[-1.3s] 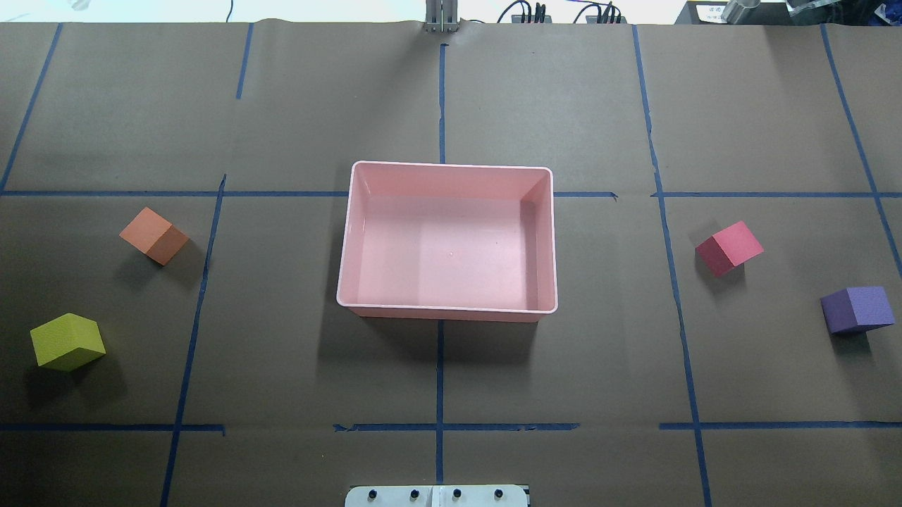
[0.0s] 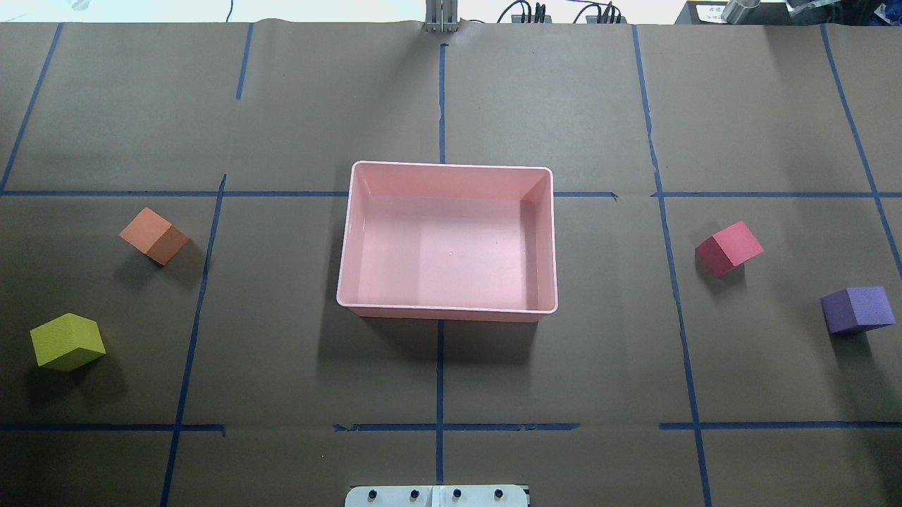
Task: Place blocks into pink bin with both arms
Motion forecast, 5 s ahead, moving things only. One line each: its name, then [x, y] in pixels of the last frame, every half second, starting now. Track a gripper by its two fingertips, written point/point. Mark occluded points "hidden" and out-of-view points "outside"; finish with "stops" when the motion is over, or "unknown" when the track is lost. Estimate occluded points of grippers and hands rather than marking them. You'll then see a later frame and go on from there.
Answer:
purple block: [858, 310] [858, 310] [858, 310] [858, 310] [857, 309] [803, 270] [681, 234] [591, 248] [519, 279] stops
robot's right gripper: outside [867, 279]/outside [854, 295]/outside [844, 315]/[894, 307] [835, 313]/[869, 306] [781, 273]/[813, 268] [629, 222]/[666, 223] [493, 225]/[540, 232] [491, 212]/[550, 219] [557, 180]/[616, 178] [673, 166]/[727, 153]

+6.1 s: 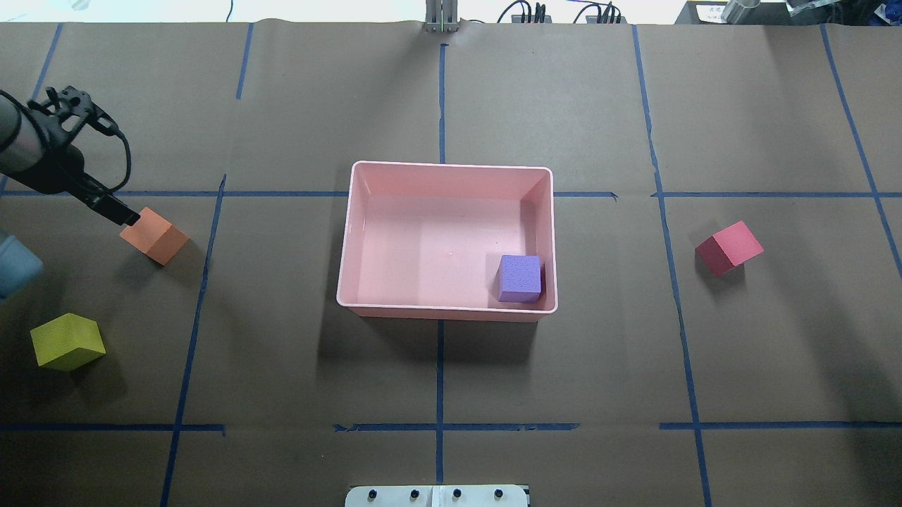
orange block: [154, 235] [154, 235] [155, 235] [161, 236] [231, 231] [302, 225] [370, 222] [387, 265] [392, 277] stops
robot's left gripper: [98, 191]/[135, 220] [122, 209]/[159, 236] [131, 226]/[167, 250] [155, 227]/[177, 243] [195, 198]/[218, 211] [270, 178]/[302, 185] [356, 222]/[400, 223] [357, 234]/[416, 234] [357, 235]/[416, 235] [356, 235]/[416, 235] [336, 235]/[393, 242]
robot's right gripper: outside outside outside outside outside outside [888, 218]/outside [780, 221]/[822, 198] [715, 238]/[758, 219] [707, 253]/[749, 236] [694, 243]/[723, 232]

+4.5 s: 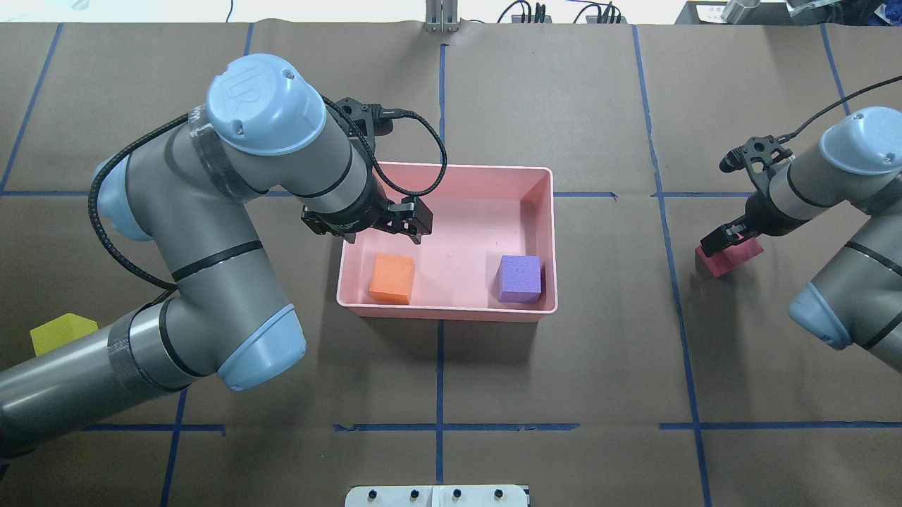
red block: [729, 248] [717, 245] [693, 232] [607, 222] [520, 214] [457, 254] [475, 220] stops
robot's left gripper: [356, 235]/[416, 235] [340, 235]/[398, 241] [265, 211]/[314, 233] [147, 208]/[187, 241] [58, 237]/[91, 276] [15, 268]/[46, 308] [12, 272]/[43, 313] [30, 286]/[56, 328] [46, 306]/[69, 347] [54, 322]/[74, 364] [65, 331]/[83, 363]
robot's right gripper: [707, 253]/[749, 235] [696, 244]/[725, 233] [654, 219]/[686, 211] [587, 190]/[625, 189] [498, 202]/[539, 209] [443, 207]/[497, 221] [460, 217]/[520, 226] [469, 222]/[530, 229] [478, 225]/[539, 232] [486, 227]/[546, 235] [488, 224]/[549, 230]

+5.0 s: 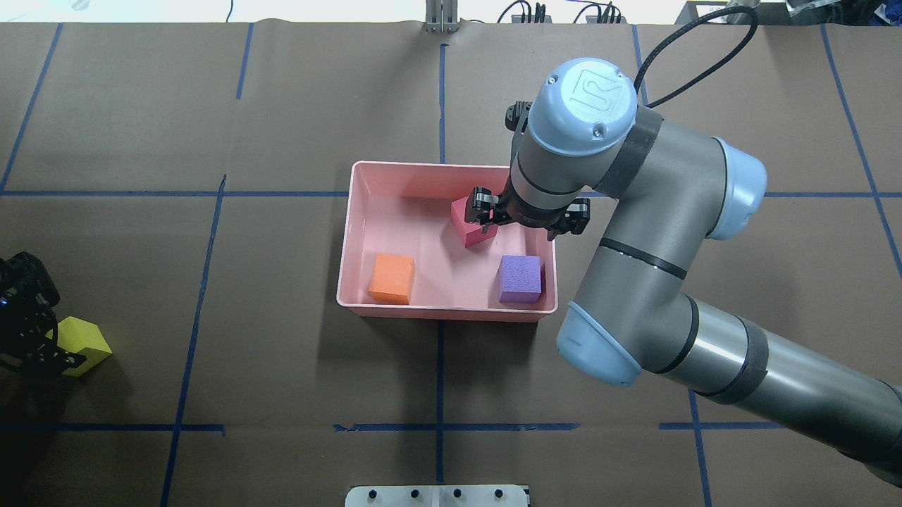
yellow block: [75, 346] [102, 338] [197, 277] [284, 244] [356, 263] [426, 280] stops
robot's left gripper: [63, 330]/[82, 364] [92, 326]/[107, 347] [165, 256]/[193, 273] [313, 224]/[351, 232] [410, 231]/[463, 235] [366, 222]/[429, 230] [210, 177]/[265, 200] outside/[33, 175] outside outside outside
robot's right gripper: [488, 225]/[548, 232] [522, 198]/[582, 199] [615, 173]/[672, 163] [744, 164]/[794, 144] [865, 182]/outside outside outside outside outside stops

